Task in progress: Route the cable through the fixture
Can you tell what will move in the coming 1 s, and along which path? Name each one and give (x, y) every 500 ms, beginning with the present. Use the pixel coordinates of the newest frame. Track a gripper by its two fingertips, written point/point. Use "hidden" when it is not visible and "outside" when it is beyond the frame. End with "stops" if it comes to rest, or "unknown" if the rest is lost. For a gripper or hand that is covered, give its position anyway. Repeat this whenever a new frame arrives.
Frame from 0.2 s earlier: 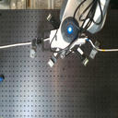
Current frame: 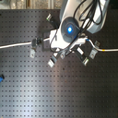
robot's right gripper: (66, 44)/(67, 44) (69, 45)/(70, 44) (65, 46)/(66, 46)

